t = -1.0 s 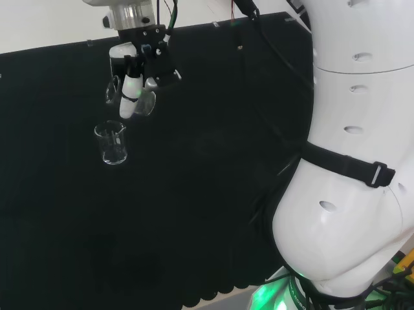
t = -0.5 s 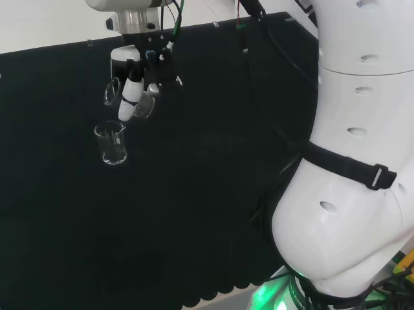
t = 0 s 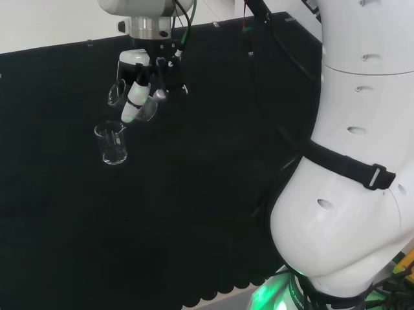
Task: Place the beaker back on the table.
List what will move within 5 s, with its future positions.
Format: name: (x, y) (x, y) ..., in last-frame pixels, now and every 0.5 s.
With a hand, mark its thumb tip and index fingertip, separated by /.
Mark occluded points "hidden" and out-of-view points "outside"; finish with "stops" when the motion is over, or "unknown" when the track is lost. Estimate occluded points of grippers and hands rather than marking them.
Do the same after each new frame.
clear glass beaker: (133, 101) (140, 101) (147, 107) (152, 113) (153, 115) (152, 117) (153, 120) (154, 120) (153, 122) stops
white and black robot hand: (126, 120)/(122, 98) (133, 119)/(128, 96) (140, 123)/(135, 101) (145, 128)/(141, 105) (147, 129)/(142, 105) (146, 130)/(141, 107) (147, 133)/(141, 110) (148, 133)/(142, 111) (147, 135)/(141, 112) stops

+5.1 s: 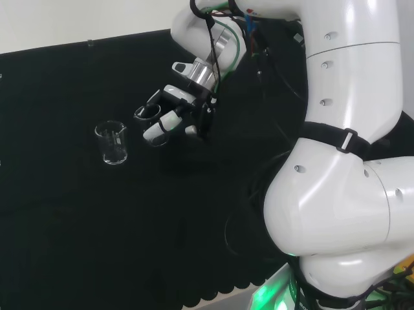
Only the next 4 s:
clear glass beaker: (153, 125) (153, 127) (153, 129) (154, 130) (158, 130) stops
white and black robot hand: (146, 138)/(140, 115) (146, 140)/(140, 117) (146, 142)/(141, 118) (147, 142)/(141, 118) (151, 141)/(142, 116) (153, 139)/(142, 112) (152, 137)/(141, 108) (155, 130)/(144, 101) (162, 124)/(152, 94)

